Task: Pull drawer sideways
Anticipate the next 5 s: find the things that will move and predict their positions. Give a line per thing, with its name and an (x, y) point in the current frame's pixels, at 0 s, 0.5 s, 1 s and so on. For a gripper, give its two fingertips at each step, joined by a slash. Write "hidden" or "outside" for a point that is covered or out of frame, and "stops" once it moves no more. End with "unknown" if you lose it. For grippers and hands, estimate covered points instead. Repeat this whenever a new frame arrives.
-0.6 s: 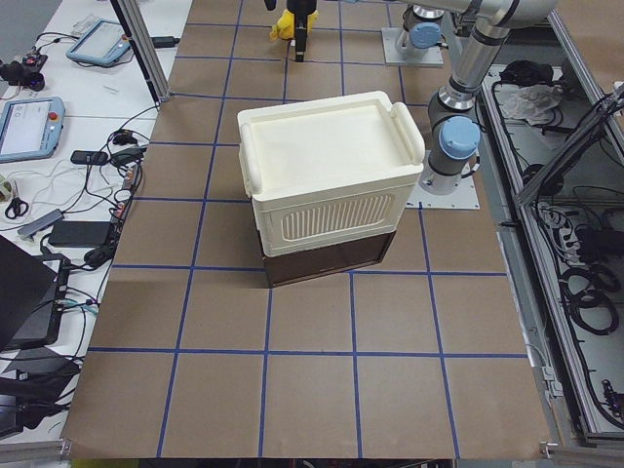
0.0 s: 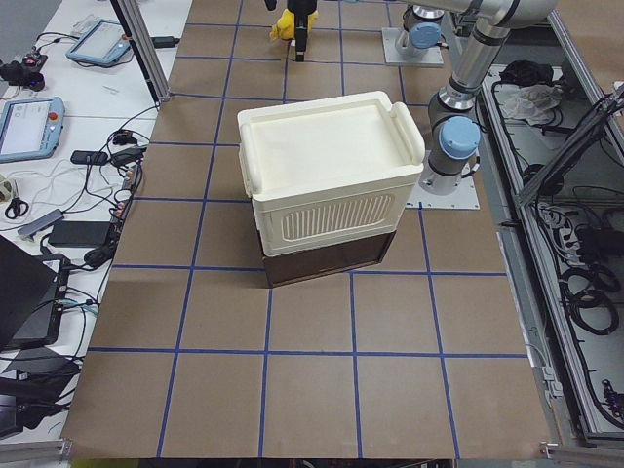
black robot gripper: (299, 61)/(299, 56) (301, 65)/(301, 58) (302, 68)/(302, 61) (305, 80)/(305, 73) (310, 103)/(309, 96) (309, 124)/(309, 118) (309, 146)/(308, 140) (308, 161)/(308, 155) (308, 160)/(308, 156) (308, 155)/(308, 151) (307, 146)/(307, 143)

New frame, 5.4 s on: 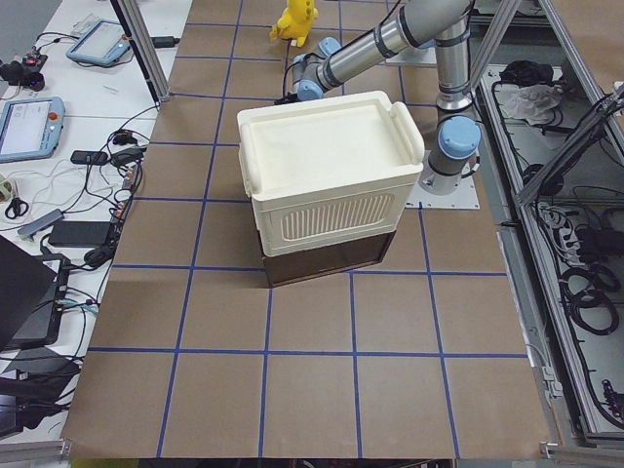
black robot gripper: (307, 139)/(307, 136) (308, 135)/(308, 130) (308, 131)/(308, 125) (309, 127)/(309, 120) (313, 104)/(313, 97) (317, 80)/(317, 73) (319, 65)/(319, 58) (318, 60)/(318, 54) (314, 61)/(314, 54) (310, 61)/(311, 54) (308, 61)/(309, 55)

